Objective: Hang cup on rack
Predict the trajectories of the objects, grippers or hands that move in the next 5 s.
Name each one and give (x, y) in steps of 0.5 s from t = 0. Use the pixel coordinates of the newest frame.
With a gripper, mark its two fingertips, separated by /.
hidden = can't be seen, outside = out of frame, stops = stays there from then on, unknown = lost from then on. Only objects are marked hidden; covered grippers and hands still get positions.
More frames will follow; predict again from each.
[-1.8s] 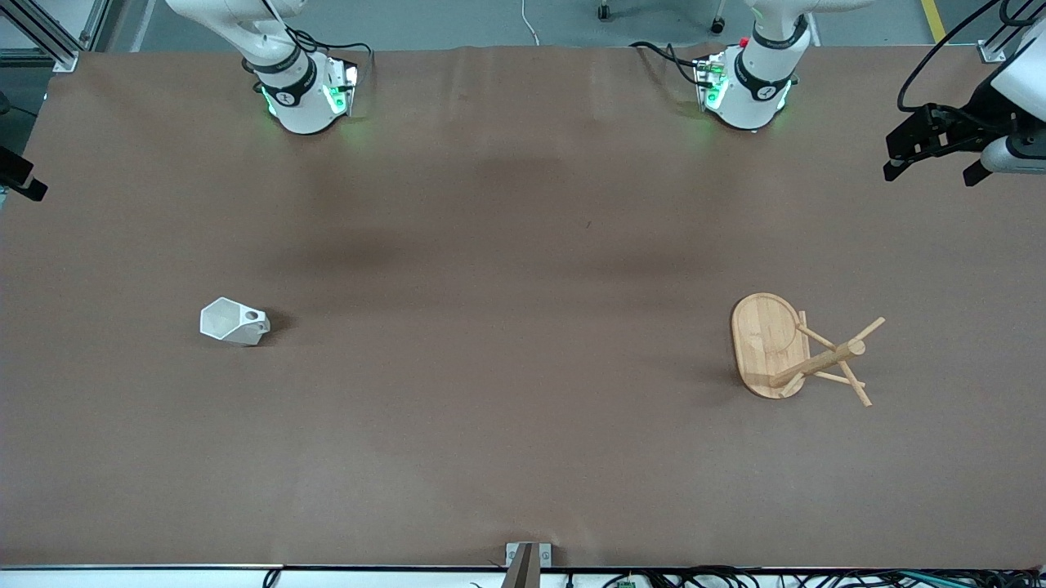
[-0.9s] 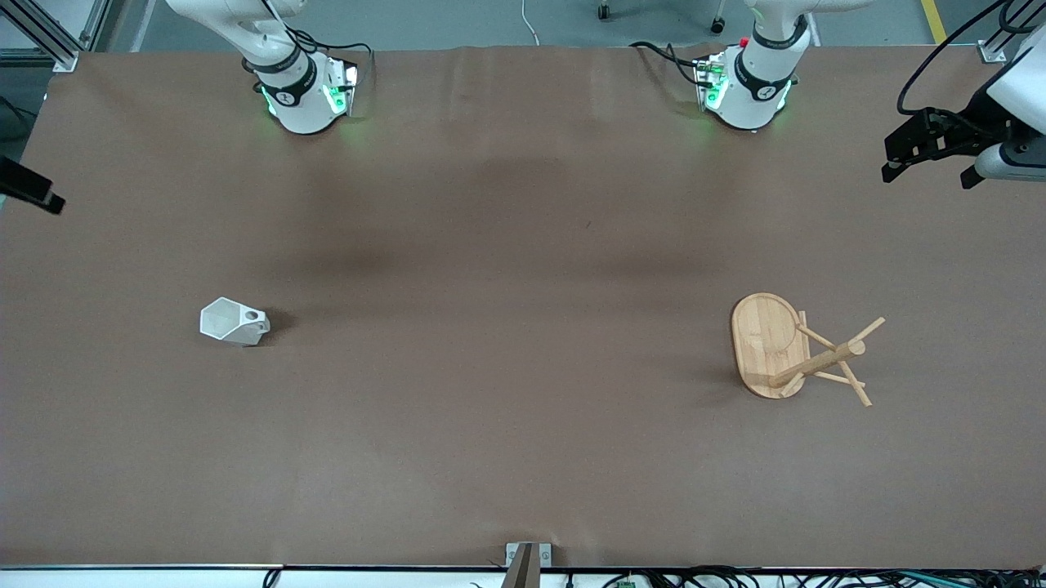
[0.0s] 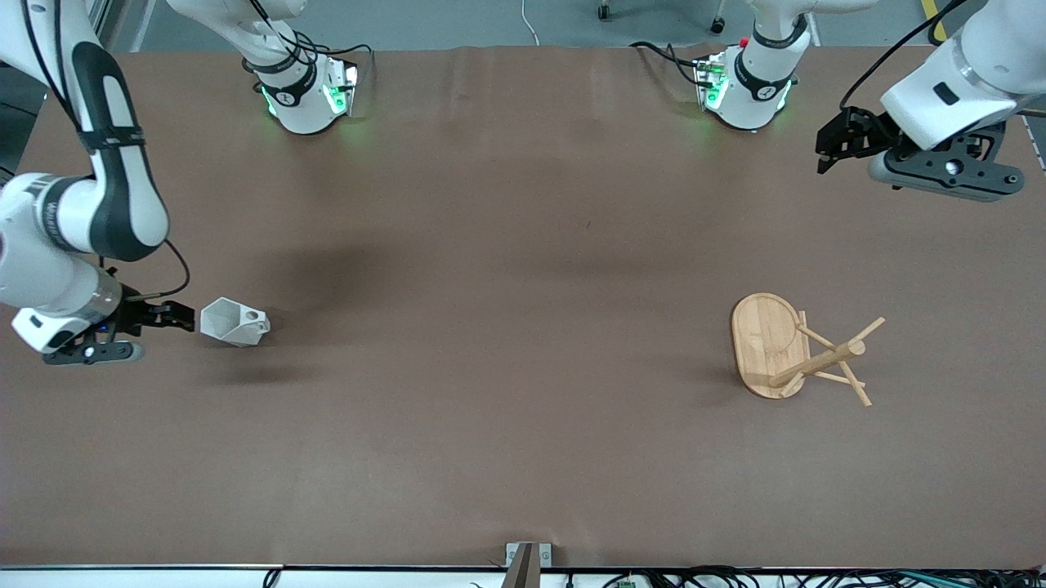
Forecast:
white faceted cup: (234, 322) (234, 322) (234, 322) (234, 323) (275, 306) (332, 282) (388, 258) (415, 231) (443, 204) stops
robot's left gripper: (824, 168)/(893, 182) (834, 171)/(905, 184) (833, 178)/(902, 191) (818, 183)/(887, 198) (719, 185)/(780, 212) (575, 190)/(620, 230) (496, 168)/(527, 218) (469, 166)/(491, 219) (462, 178)/(481, 231) (460, 184)/(478, 234) (457, 188)/(471, 228)
robot's right gripper: (137, 330)/(187, 326) (171, 331)/(216, 325) (193, 332)/(223, 327) (208, 331)/(213, 330) (201, 326)/(204, 326) (259, 302)/(261, 301) (383, 266)/(384, 265) (439, 231)/(440, 229) (444, 216)/(445, 214) stops

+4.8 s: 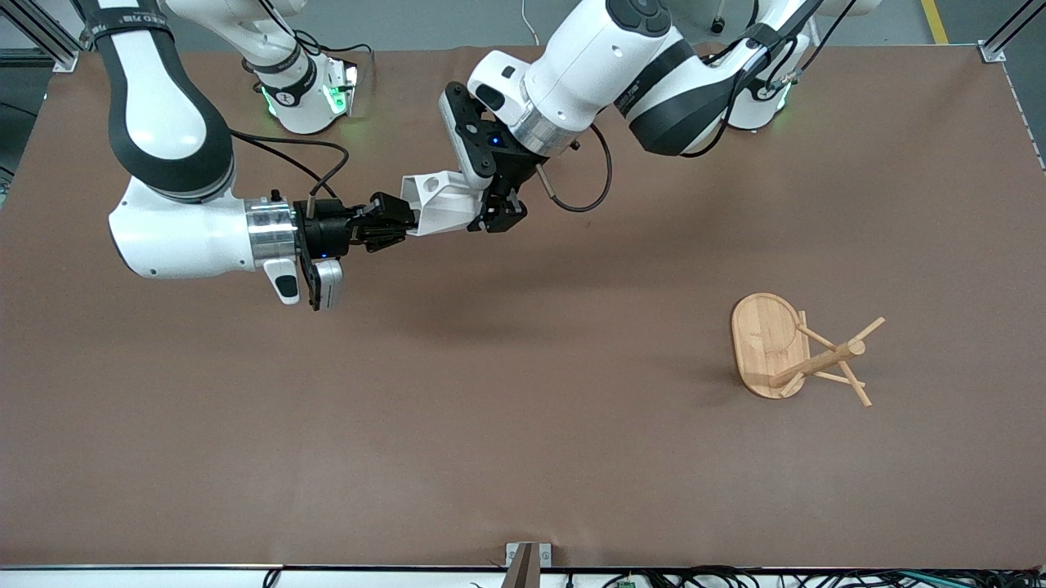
white faceted cup: (443, 203) (445, 207) (449, 214) (481, 246) (594, 326) (665, 351) (706, 339) (737, 314) (762, 314) (773, 319) (780, 328)
robot's left gripper: (457, 188)/(472, 228) (457, 188)/(471, 227) (464, 198)/(476, 237) (485, 219)/(503, 259) (595, 294)/(630, 326) (651, 322)/(690, 339) (692, 306)/(731, 316) (730, 281)/(768, 293) (752, 283)/(789, 296) (760, 287)/(798, 298) (762, 300)/(800, 310)
robot's right gripper: (439, 218)/(440, 216) (438, 214)/(440, 209) (392, 234)/(404, 212) (271, 267)/(292, 254) (87, 271)/(142, 266) outside/(62, 224) outside/(17, 198) outside/(23, 203) stops

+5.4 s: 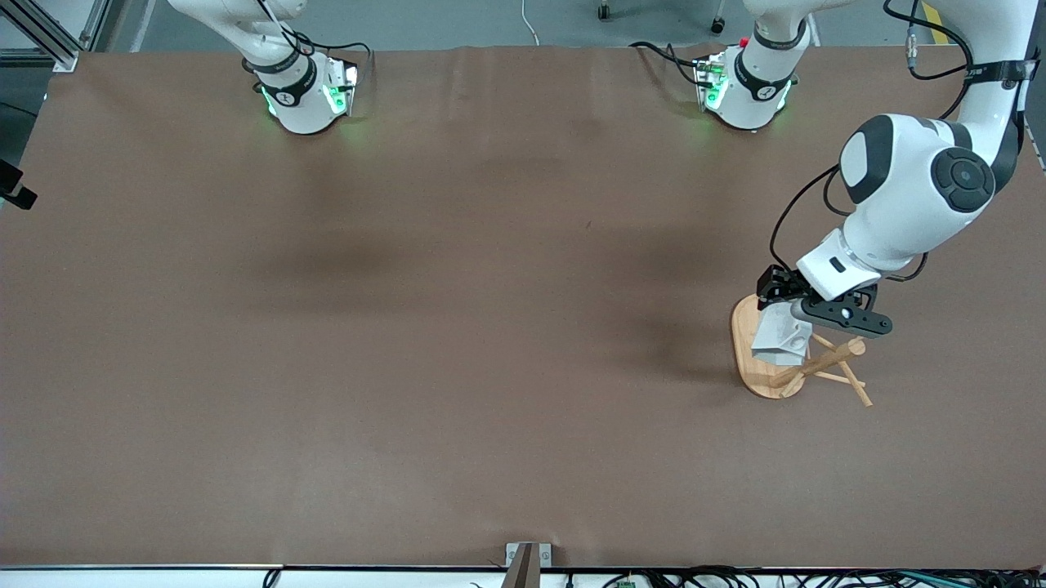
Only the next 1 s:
white faceted cup: (783, 335) (792, 340) (799, 350)
robot's left gripper: (765, 306)/(802, 316) (771, 308)/(809, 317) (780, 301)/(833, 312)

